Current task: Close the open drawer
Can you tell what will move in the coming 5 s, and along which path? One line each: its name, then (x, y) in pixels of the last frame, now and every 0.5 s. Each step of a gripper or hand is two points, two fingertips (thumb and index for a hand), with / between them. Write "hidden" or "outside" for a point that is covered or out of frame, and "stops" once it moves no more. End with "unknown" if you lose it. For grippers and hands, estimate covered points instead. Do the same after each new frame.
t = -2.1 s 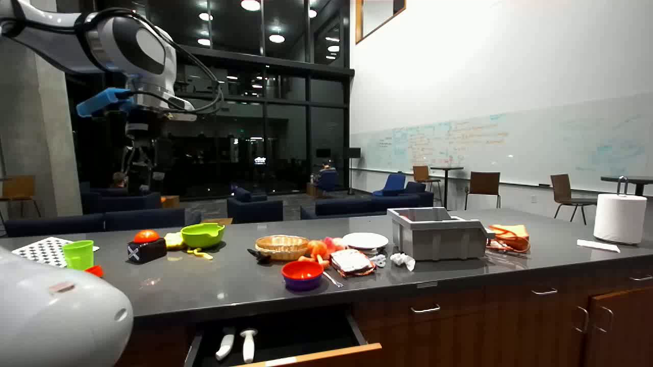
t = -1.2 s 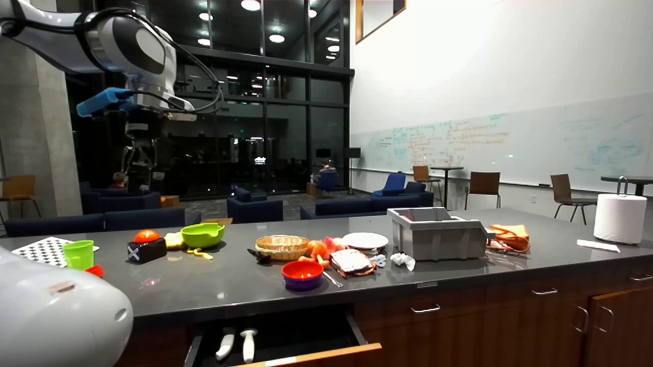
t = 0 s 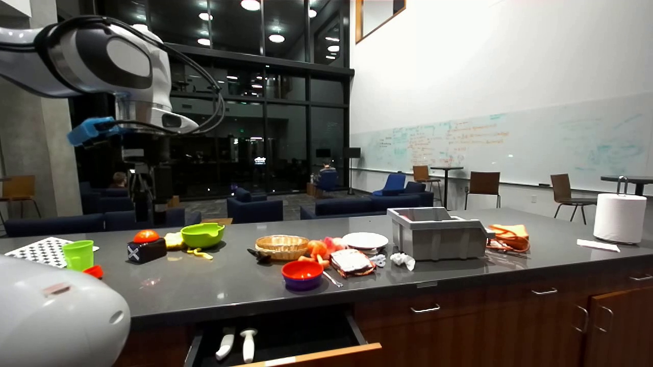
robot gripper: (160, 224)/(141, 220) (176, 258)/(167, 248) (205, 260)/(204, 249) (231, 278)/(239, 258) (255, 284)/(267, 264) (273, 281)/(284, 261) (266, 281)/(278, 261) (231, 311)/(249, 285) (223, 325)/(244, 298) (237, 321)/(255, 294) (261, 306)/(275, 283)

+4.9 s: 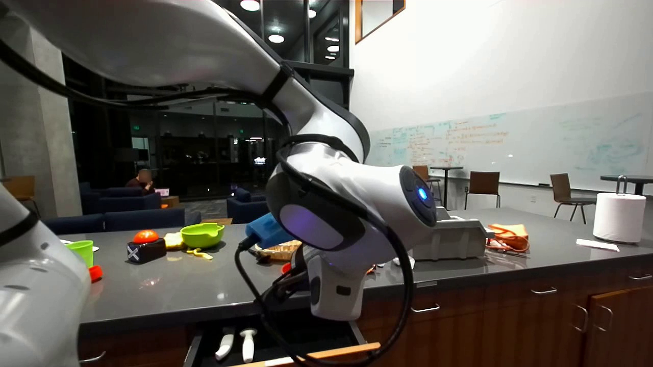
white paper strip: (598, 246) (598, 246) (598, 246) (599, 246) (601, 246) (606, 246) (611, 246) (615, 246) hidden hidden hidden
robot gripper: (255, 310)/(270, 285) (276, 297)/(289, 276) (291, 304)/(301, 281) (291, 309)/(302, 287) (291, 314)/(303, 293) (299, 329)/(311, 306) (307, 345)/(318, 319) (313, 357)/(324, 329) outside outside outside
human hand: outside outside outside outside (609, 242)/(596, 241) (614, 243)/(604, 244) (619, 245)/(612, 246) (623, 246)/(618, 249) outside outside outside

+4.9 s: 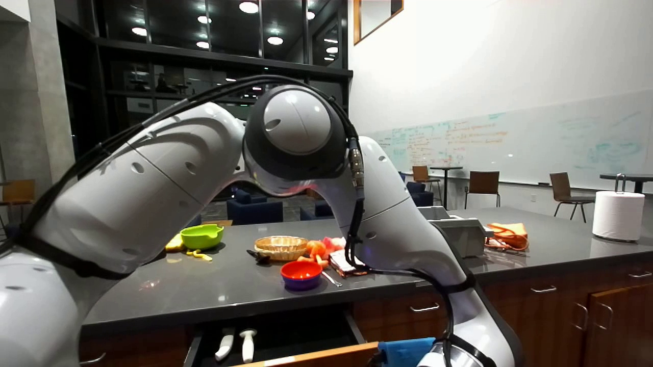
robot gripper: outside outside outside outside outside (319, 366)/(328, 350) (315, 362)/(325, 338) (311, 350)/(319, 327) (307, 337)/(313, 316) (302, 331)/(307, 312) (305, 332)/(309, 313)

